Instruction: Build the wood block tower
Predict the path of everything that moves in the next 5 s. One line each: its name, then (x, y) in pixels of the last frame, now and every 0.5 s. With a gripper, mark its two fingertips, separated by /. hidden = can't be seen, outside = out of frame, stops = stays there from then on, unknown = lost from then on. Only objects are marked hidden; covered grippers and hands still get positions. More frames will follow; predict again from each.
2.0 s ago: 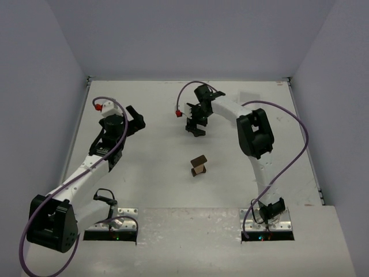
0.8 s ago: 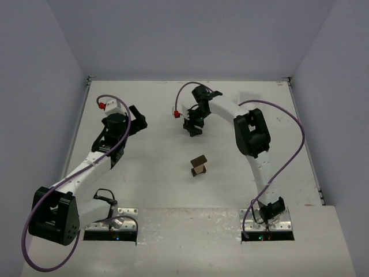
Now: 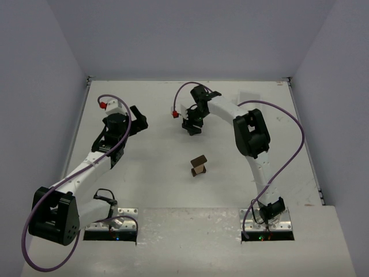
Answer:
dark reddish-brown triangular wood block: (192, 129) (193, 130) (193, 130) (194, 119) (202, 124) (202, 145) (198, 156) (197, 157) stops
robot's right gripper: (191, 135)/(191, 126) (192, 133)/(192, 128) (191, 133)/(192, 128) (191, 124)/(191, 120) (202, 118)/(201, 113) (200, 156)/(198, 151) (199, 159)/(197, 154) (199, 160)/(198, 155) (201, 162)/(200, 157) stops

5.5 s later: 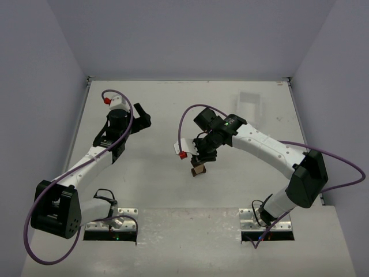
robot's left gripper: (131, 121)/(149, 116) (131, 121)/(149, 116) (132, 121)/(150, 116) (132, 121)/(150, 116) (132, 121)/(150, 117) (132, 121)/(150, 117) (132, 121)/(150, 117) (133, 121)/(151, 117) (133, 121)/(151, 117) (127, 122)/(146, 117) (123, 123)/(141, 116)
robot's right gripper: (201, 163)/(198, 156) (201, 164)/(198, 156) (201, 165)/(198, 157) (201, 166)/(198, 158) (201, 166)/(198, 157) (201, 165)/(198, 156) (201, 164)/(198, 155) (202, 165)/(198, 154) (200, 159)/(195, 137) (212, 106)/(229, 96) (232, 122)/(249, 127)

